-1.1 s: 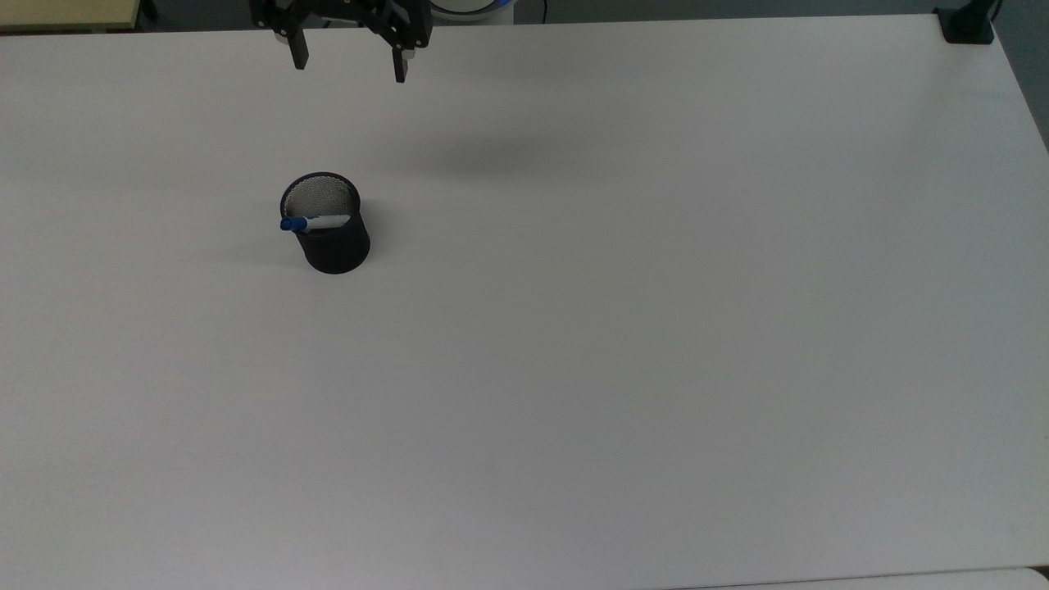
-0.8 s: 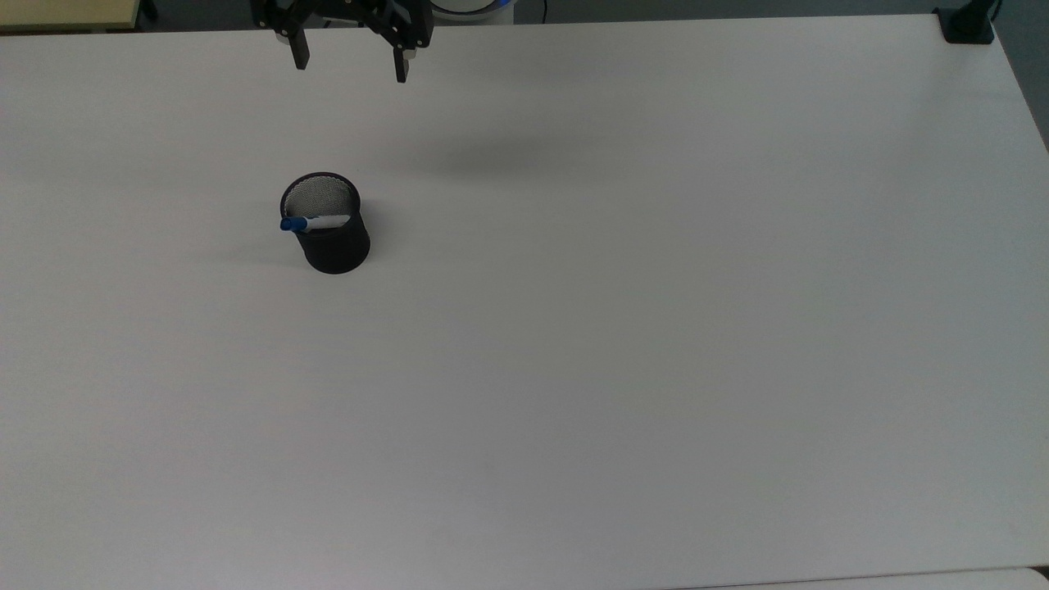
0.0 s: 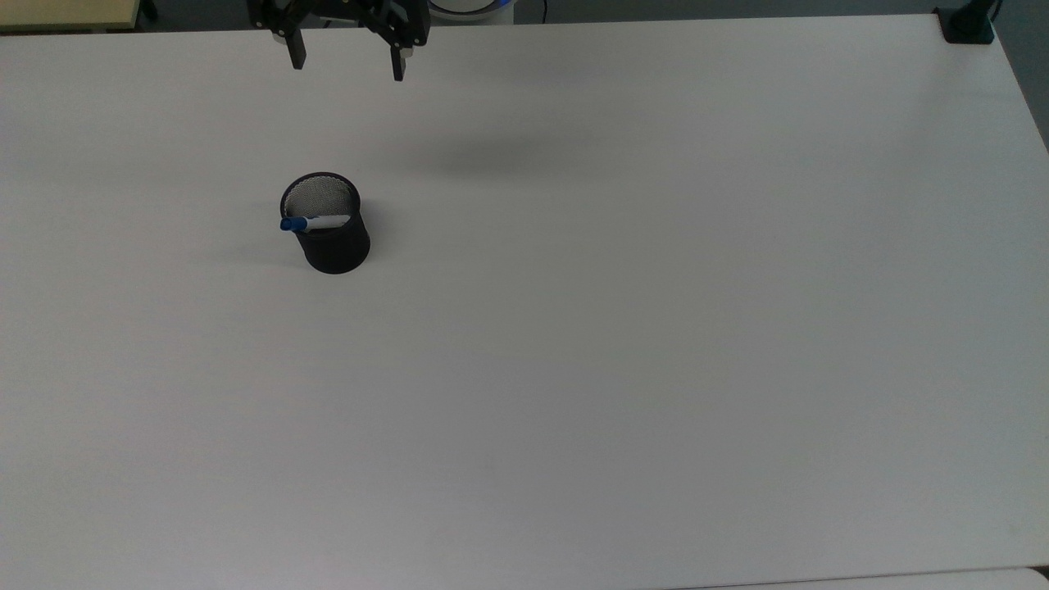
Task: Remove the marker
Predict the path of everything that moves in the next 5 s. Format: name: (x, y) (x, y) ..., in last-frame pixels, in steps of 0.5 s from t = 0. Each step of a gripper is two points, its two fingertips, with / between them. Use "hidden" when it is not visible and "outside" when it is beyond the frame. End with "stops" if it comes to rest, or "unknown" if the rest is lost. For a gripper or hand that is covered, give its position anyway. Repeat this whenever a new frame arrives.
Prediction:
white marker with blue cap: (320, 221) (320, 221) (320, 221) (319, 221) (313, 220) (309, 217) (277, 146) (351, 131) (431, 157) hidden hidden
gripper: (304, 65)/(395, 75) (258, 94)/(347, 100) (231, 159)/(311, 178) (249, 215)/(308, 235) (273, 238)/(284, 242) (268, 234)/(279, 238) (228, 156)/(241, 161) (293, 116)/(306, 120) (421, 208)/(433, 210) (456, 252)/(467, 253) (456, 289)/(468, 290)

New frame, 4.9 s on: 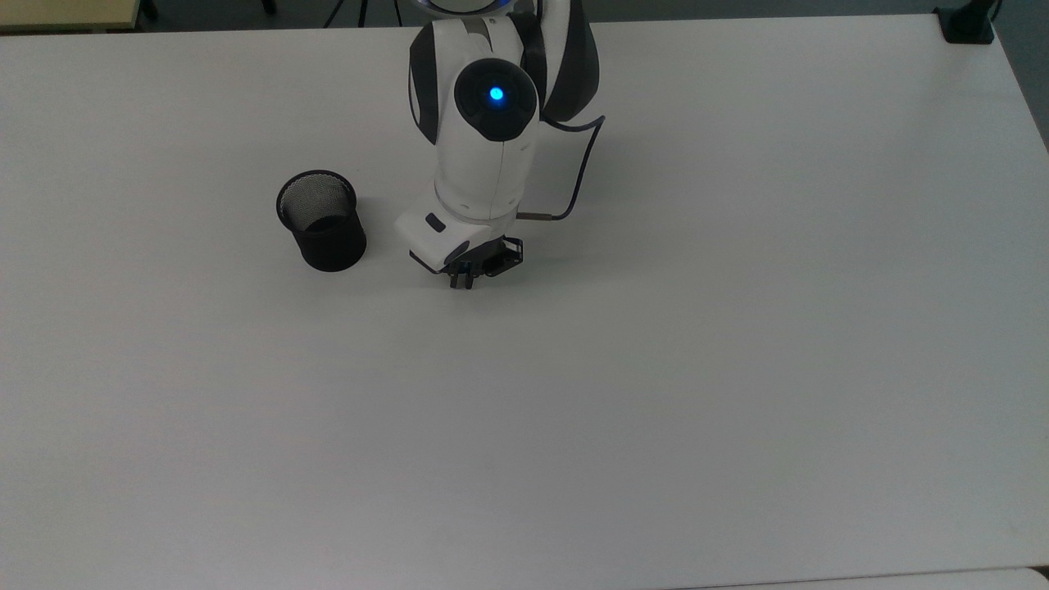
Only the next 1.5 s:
gripper: (457, 288)/(468, 288) (433, 286)/(486, 293) (390, 219)/(469, 237) (342, 69)/(427, 93)

